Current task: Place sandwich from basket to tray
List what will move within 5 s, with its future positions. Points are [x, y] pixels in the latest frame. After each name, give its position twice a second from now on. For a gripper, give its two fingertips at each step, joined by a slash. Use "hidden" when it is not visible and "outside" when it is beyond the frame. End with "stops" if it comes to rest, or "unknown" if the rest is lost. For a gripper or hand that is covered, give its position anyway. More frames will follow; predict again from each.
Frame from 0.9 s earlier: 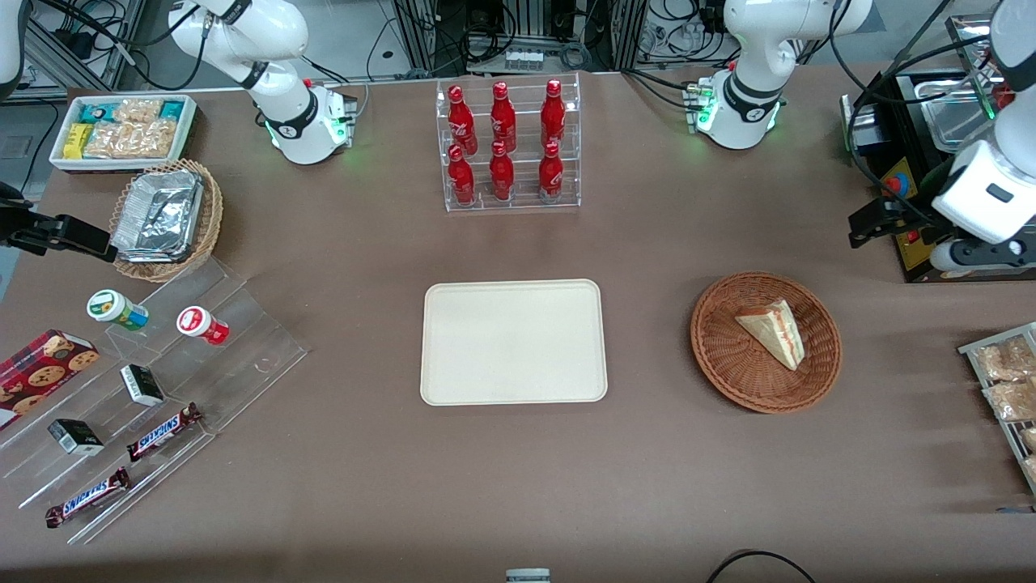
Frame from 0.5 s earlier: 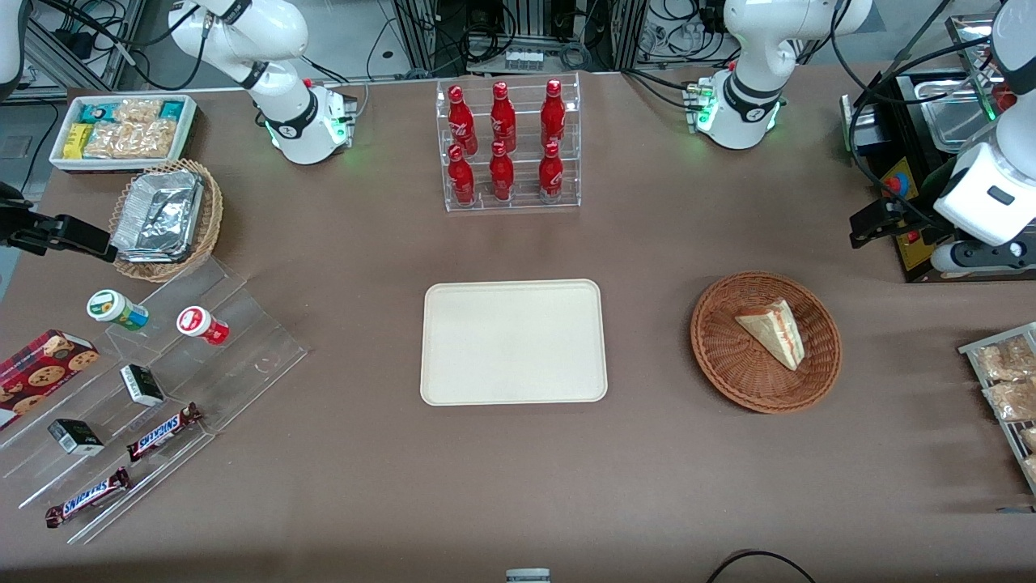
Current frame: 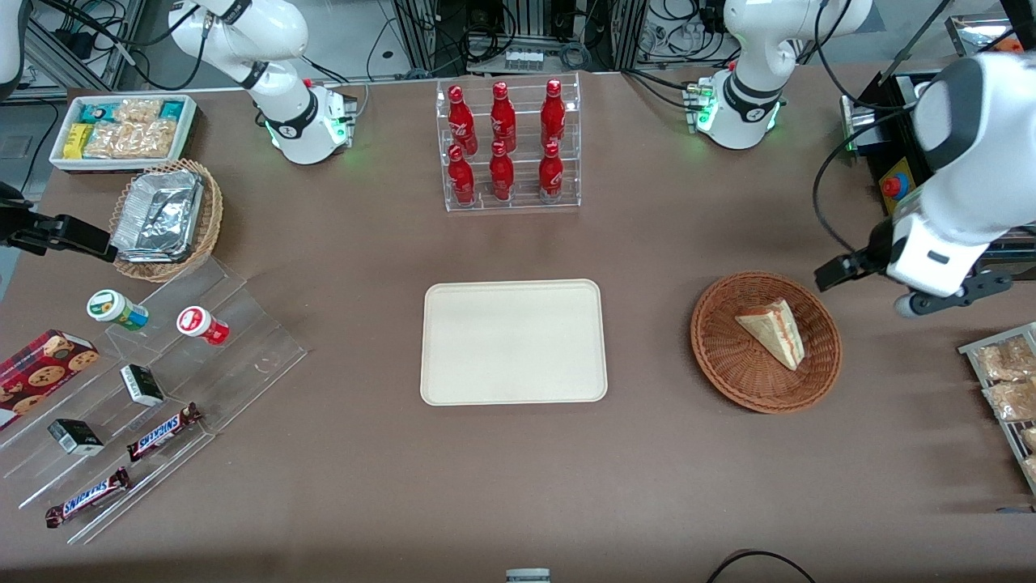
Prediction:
wedge sandwich: [775, 330] [775, 330] [775, 330] [775, 330] [775, 330] [784, 328] [725, 333] [656, 337] [594, 340] [554, 342] [554, 342]
gripper: [821, 286]/[873, 269] [783, 316]/[819, 287] [758, 325]/[791, 297] [757, 324]/[789, 297] [769, 320]/[781, 309] [782, 312]/[788, 307] [732, 308]/[739, 305] [621, 296]/[629, 296] [553, 300]/[561, 299] [551, 321]/[558, 320] [551, 320]/[558, 319]

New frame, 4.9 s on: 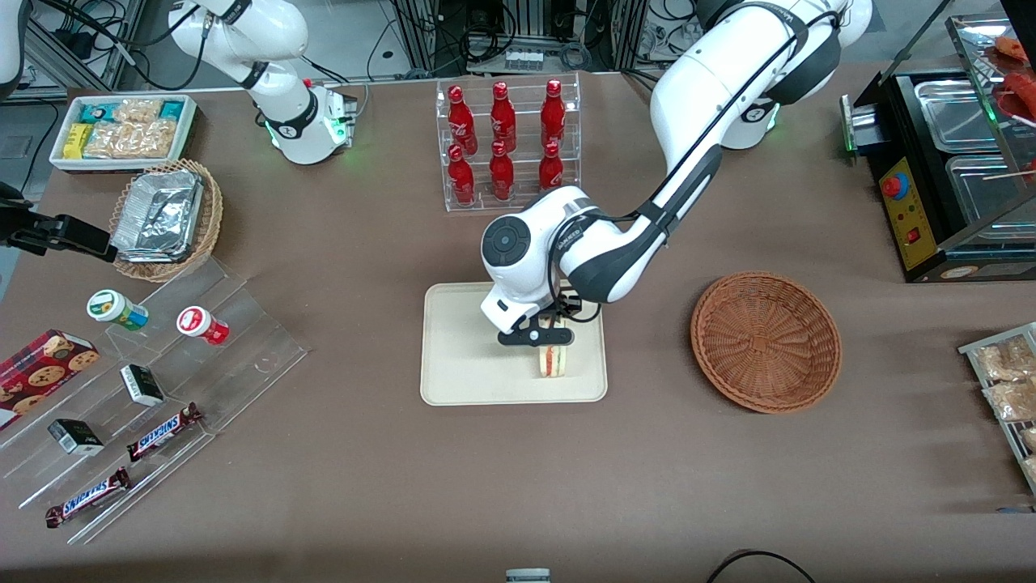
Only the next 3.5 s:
gripper: [551, 320]/[558, 319] [553, 321]/[560, 321] [548, 322]/[564, 322] [529, 329]/[574, 327] [570, 347]/[620, 338] [664, 365]/[719, 356] [754, 354]/[816, 346] [829, 284]/[896, 279]

